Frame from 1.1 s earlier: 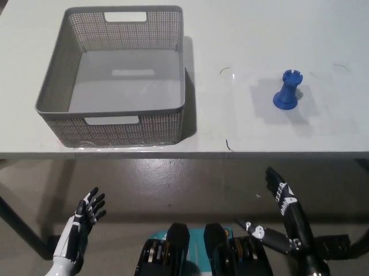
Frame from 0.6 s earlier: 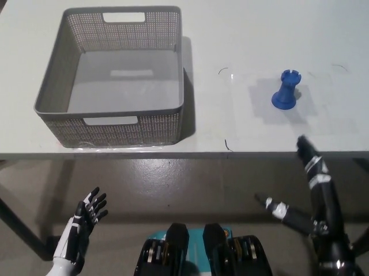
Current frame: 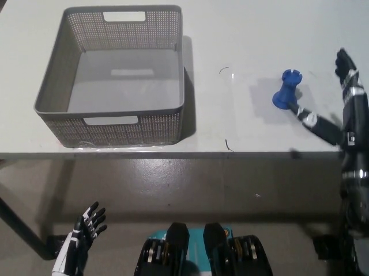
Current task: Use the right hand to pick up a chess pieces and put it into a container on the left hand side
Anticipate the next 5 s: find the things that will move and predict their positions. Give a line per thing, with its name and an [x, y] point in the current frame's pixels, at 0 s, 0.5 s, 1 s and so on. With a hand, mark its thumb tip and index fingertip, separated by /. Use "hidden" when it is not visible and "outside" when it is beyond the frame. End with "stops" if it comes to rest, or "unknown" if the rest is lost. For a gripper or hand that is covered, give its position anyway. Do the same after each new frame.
blue rook chess piece: [288, 90] [288, 90] [288, 90] [288, 90] [288, 90] [290, 88] [298, 76] [279, 39] [214, 16] [150, 14] [125, 28]
left robot hand: [80, 216]/[97, 202] [81, 219]/[97, 206] [80, 219]/[97, 206] [79, 217]/[97, 203] [80, 215]/[97, 201] [81, 212]/[98, 198] [80, 212]/[99, 198] [81, 217]/[100, 203] [81, 221]/[100, 207] [82, 214]/[102, 200] [83, 207]/[103, 191]
right robot hand: [289, 104]/[342, 49] [281, 65]/[325, 26] [270, 69]/[307, 40] [269, 80]/[304, 58] [273, 84]/[301, 66] [281, 80]/[300, 72] [284, 67]/[305, 63] [264, 29]/[288, 24] [197, 6]/[221, 4] [132, 4]/[154, 0] [108, 22]/[122, 5]

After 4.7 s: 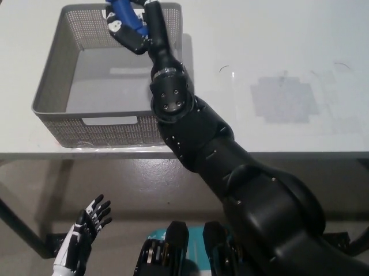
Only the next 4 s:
blue rook chess piece: [127, 17] [124, 36] [130, 78] [120, 85] [105, 82] [94, 79] [89, 77] stops
left robot hand: [82, 210]/[102, 195] [83, 205]/[103, 189] [84, 199]/[104, 184] [83, 194]/[103, 179] [83, 194]/[103, 179] [82, 201]/[102, 187] [80, 208]/[100, 193] [79, 210]/[98, 196] [79, 211]/[98, 197]
right robot hand: [109, 7]/[130, 0] [108, 32]/[117, 8] [95, 61]/[116, 23] [97, 36]/[130, 9] [133, 16]/[179, 0] [209, 50]/[255, 4] [254, 133]/[293, 74] [260, 205]/[295, 159] [255, 228]/[287, 186]

